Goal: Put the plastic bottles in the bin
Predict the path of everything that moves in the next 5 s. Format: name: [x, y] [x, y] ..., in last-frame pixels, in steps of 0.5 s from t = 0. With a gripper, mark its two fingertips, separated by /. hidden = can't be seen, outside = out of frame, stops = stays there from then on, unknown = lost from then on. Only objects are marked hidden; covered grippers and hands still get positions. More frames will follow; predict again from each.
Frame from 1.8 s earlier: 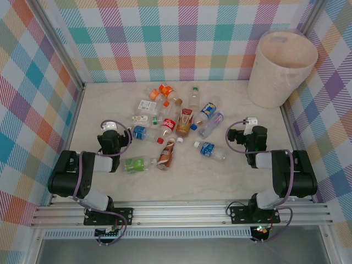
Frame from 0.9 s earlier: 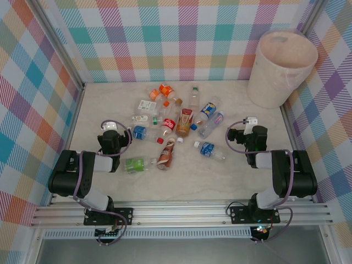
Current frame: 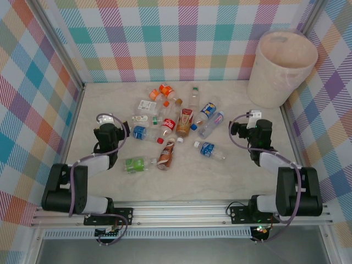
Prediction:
small blue-label water bottle: [211, 151] [211, 151] [211, 151] [221, 131] [231, 110] [260, 72] [279, 43] [276, 41] [273, 46] [286, 41] [284, 42]
robot's left gripper: [103, 127]/[122, 123] [96, 136]/[112, 123] [107, 150]/[120, 134] [109, 151]/[121, 135] [111, 150]/[123, 134] [114, 150]/[125, 134] [115, 151]/[126, 135] [115, 152]/[126, 135] [116, 155]/[128, 139] stops
robot's right gripper: [233, 121]/[252, 121] [210, 131]/[225, 127] [203, 158]/[215, 146] [206, 154]/[212, 146] [212, 125]/[220, 119] [254, 67]/[265, 68] [277, 36]/[289, 42] [270, 30]/[283, 37] [270, 40]/[283, 48] [285, 37]/[293, 48] [284, 36]/[292, 48]

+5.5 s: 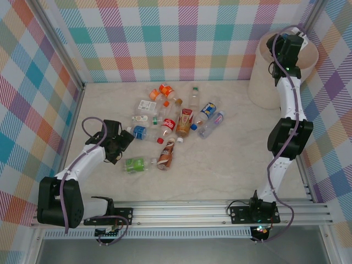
green-label bottle: [138, 164] [138, 164] [138, 164] [138, 164] [138, 164] [138, 164] [138, 164] [139, 164] [136, 160] [149, 135] [171, 123]
brown coffee bottle: [166, 155] [166, 155] [166, 155] [166, 155] [166, 155] [166, 155] [166, 155] [166, 155] [174, 154] [181, 153] [181, 153]
translucent white bin: [282, 69] [283, 73] [282, 74] [283, 76] [283, 79] stops
robot's left gripper: [118, 155]/[130, 140] [118, 156]/[130, 141] [119, 156]/[131, 141] [119, 157]/[131, 142] [113, 157]/[126, 140] [120, 173]/[128, 153] [124, 176]/[129, 156] [126, 177]/[128, 161] [122, 167]/[124, 156] [129, 122]/[137, 114] [173, 105]/[183, 103]
robot's right gripper: [275, 39]/[283, 50] [267, 42]/[276, 54] [261, 43]/[272, 58] [250, 46]/[260, 59] [253, 47]/[265, 60] [248, 75]/[260, 83] [243, 94]/[256, 99] [240, 97]/[253, 101] [230, 102]/[243, 104] [204, 116]/[217, 113] [184, 126]/[195, 119]

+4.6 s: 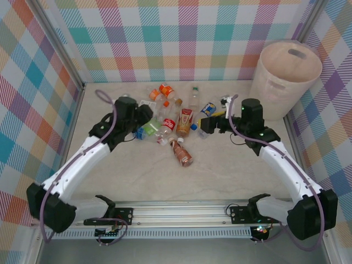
green-label bottle: [152, 129] [176, 121] [185, 118] [196, 112] [241, 77] [274, 60] [291, 56] [296, 57] hidden hidden hidden
translucent white bin: [284, 80] [284, 80] [284, 80] [284, 80] [284, 80] [284, 80] [285, 80] [285, 80] [285, 80] [285, 81] [287, 89]
robot's left gripper: [139, 117]/[148, 111] [175, 104]/[184, 102] [179, 104]/[188, 102] [173, 103]/[191, 97] [144, 114]/[163, 103] [136, 125]/[153, 113] [136, 125]/[153, 113] [137, 127]/[154, 114] [138, 129]/[156, 119] [135, 132]/[154, 122] [129, 138]/[145, 126]
robot's right gripper: [199, 121]/[211, 116] [183, 127]/[193, 121] [180, 125]/[186, 122] [190, 116]/[196, 114] [235, 81]/[243, 84] [266, 59]/[273, 65] [284, 53]/[288, 62] [289, 55]/[294, 64] [292, 52]/[297, 66] [290, 51]/[296, 67] [280, 57]/[287, 71]

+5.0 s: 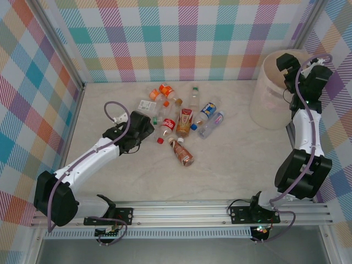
blue-label water bottle: [144, 134] [144, 134] [143, 134] [143, 134] [142, 135] [141, 128] [162, 119] [178, 113] [182, 112] [185, 111] [203, 99]
robot's left gripper: [129, 138]/[145, 126] [127, 144]/[142, 130] [129, 139]/[141, 124] [135, 137]/[144, 124] [137, 138]/[143, 128] [133, 132]/[140, 123] [160, 120]/[168, 114] [181, 108]/[188, 104] [183, 109]/[190, 106] [183, 109]/[191, 105] [171, 110]/[184, 102]
robot's right gripper: [280, 57]/[286, 71] [246, 62]/[257, 70] [215, 100]/[228, 102] [217, 105]/[233, 105] [216, 105]/[232, 106] [211, 106]/[225, 110] [187, 115]/[200, 116] [175, 125]/[184, 123] [177, 123]/[183, 122] [178, 123]/[185, 121] [191, 115]/[200, 114]

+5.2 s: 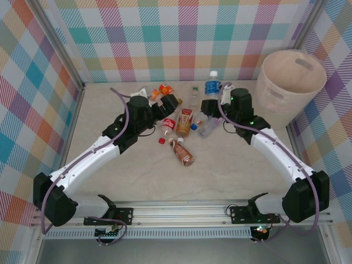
blue-label water bottle: [212, 94] [250, 61] [279, 53] [282, 57] [274, 59] [268, 60] [268, 62] hidden hidden hidden hidden
translucent white bin: [287, 89] [287, 89] [287, 89] [287, 89] [285, 89] [280, 90] stops
robot's left gripper: [161, 109]/[175, 99] [139, 125]/[155, 112] [136, 126]/[152, 113] [135, 128]/[150, 114] [135, 130]/[151, 117] [136, 131]/[152, 118] [137, 132]/[152, 119] [138, 134]/[153, 121] [139, 138]/[154, 124] [136, 140]/[149, 125] [135, 140]/[149, 126]
robot's right gripper: [203, 102]/[214, 102] [241, 67]/[254, 68] [270, 58]/[283, 63] [273, 64]/[284, 70] [263, 65]/[273, 71] [253, 64]/[265, 71] [257, 60]/[274, 70] [256, 61]/[273, 70] [207, 96]/[224, 94] [179, 149]/[195, 143] [177, 161]/[191, 153]

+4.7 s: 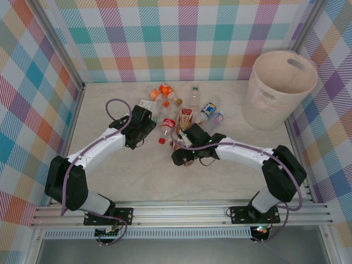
brown coffee bottle: [181, 153] [181, 153] [182, 155] [185, 145] [203, 114] [229, 78] [258, 55] [287, 57] [297, 69] [293, 80] [293, 84]
robot's left gripper: [135, 140]/[148, 125] [135, 140]/[149, 126] [134, 140]/[148, 126] [134, 140]/[147, 125] [132, 142]/[145, 127] [132, 142]/[144, 126] [130, 144]/[143, 128] [129, 144]/[141, 128] [130, 147]/[143, 131] stops
robot's right gripper: [176, 158]/[192, 150] [178, 161]/[190, 154] [182, 166]/[190, 160] [184, 159]/[192, 152] [200, 125]/[210, 121] [219, 89]/[231, 88] [251, 63]/[264, 64] [280, 70]/[291, 74] [289, 73]/[304, 78] [289, 74]/[305, 81] [275, 67]/[295, 74]

